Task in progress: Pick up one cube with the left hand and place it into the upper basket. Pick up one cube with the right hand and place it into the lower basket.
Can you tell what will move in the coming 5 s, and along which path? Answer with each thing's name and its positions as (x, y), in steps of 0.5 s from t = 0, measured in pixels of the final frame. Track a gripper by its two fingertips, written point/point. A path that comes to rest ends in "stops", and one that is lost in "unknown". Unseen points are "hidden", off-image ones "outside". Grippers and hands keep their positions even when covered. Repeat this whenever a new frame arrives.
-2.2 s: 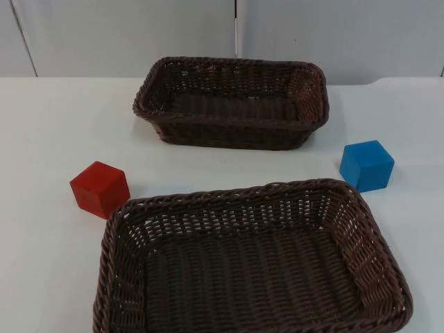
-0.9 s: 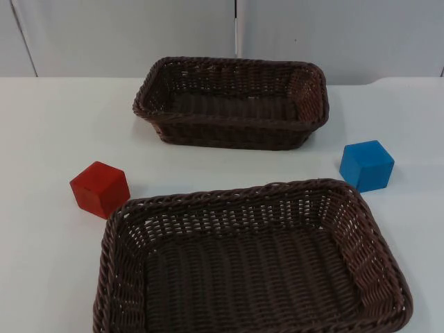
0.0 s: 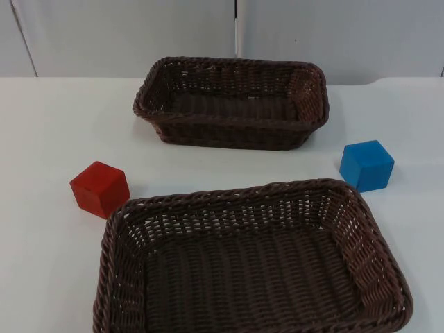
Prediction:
robot's left gripper: outside outside outside outside outside outside outside outside outside/(60, 32) (33, 107)/(96, 105) (62, 149)/(120, 149)

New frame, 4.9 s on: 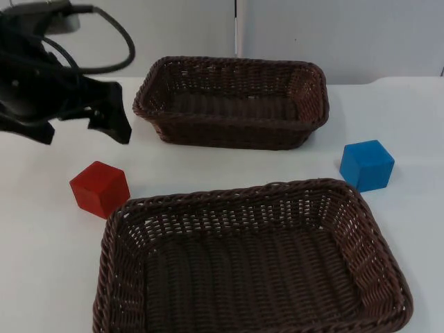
red cube: (100, 189) (100, 189) (100, 189) (98, 182) (83, 131) (64, 38) (61, 33) (59, 27) (58, 20) (105, 10) (155, 26)
robot's left gripper: (60, 141)/(119, 142) (66, 164)/(122, 166) (68, 188)/(123, 190) (78, 190)/(113, 192) (77, 139)/(108, 138) (49, 29)/(85, 26) (49, 29)/(85, 26) (49, 29)/(85, 26) (46, 19)/(83, 16) (86, 12)/(120, 9) (164, 16)/(193, 16)

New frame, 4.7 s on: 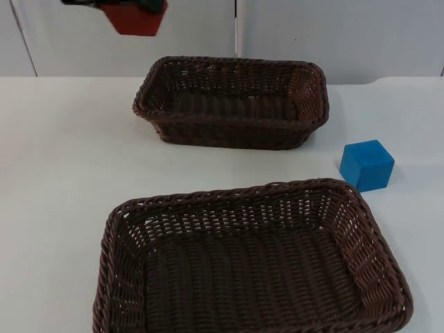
red cube: (134, 11) (169, 36) (204, 60) (210, 78) (216, 96) stops
robot's left gripper: (122, 7)/(154, 7) (180, 27)/(207, 28) (198, 55)/(222, 56) (202, 83)/(226, 84) (210, 94)/(233, 95) (208, 94)/(234, 95) (203, 78)/(242, 80) outside outside outside outside

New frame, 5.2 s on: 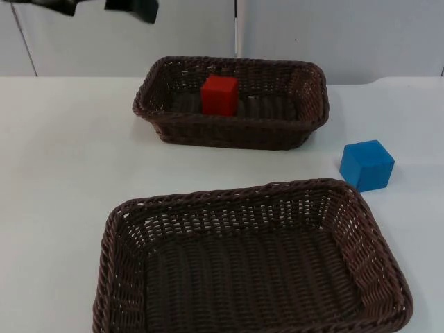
robot's left gripper: (82, 6)/(144, 12) (3, 18)/(78, 28) outside outside stops

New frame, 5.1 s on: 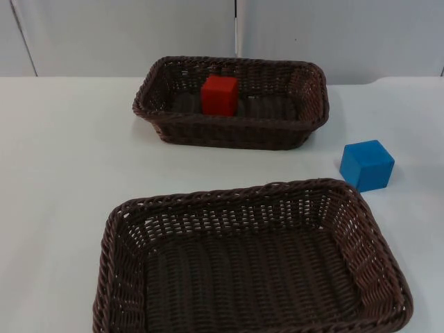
blue cube: (366, 166) (366, 166) (366, 166) (366, 166) (366, 166) (366, 166) (366, 166) (363, 167) (382, 141) (412, 96) (432, 49)
robot's right gripper: outside outside (442, 132)/outside (403, 149)/outside (361, 160)/(418, 149) (346, 167)/(398, 156) (338, 171)/(388, 161) (345, 170)/(379, 163) (355, 157)/(383, 152) (401, 90)/(435, 84) outside

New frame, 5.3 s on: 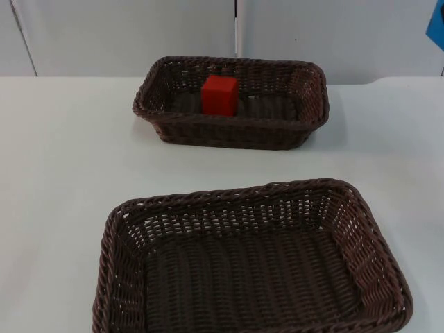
blue cube: (443, 21) (443, 34) (388, 71) (353, 104) (325, 141) (305, 191) (288, 236) (284, 261) (286, 263) (287, 265) (289, 267)
robot's right gripper: outside (437, 29)/outside (370, 68)/(405, 55) (319, 101)/(353, 82) (312, 141)/(345, 122) (283, 197)/(314, 178) (267, 248)/(295, 229) (266, 265)/(294, 245) (250, 239)/(299, 207) (291, 30)/(356, 13) outside

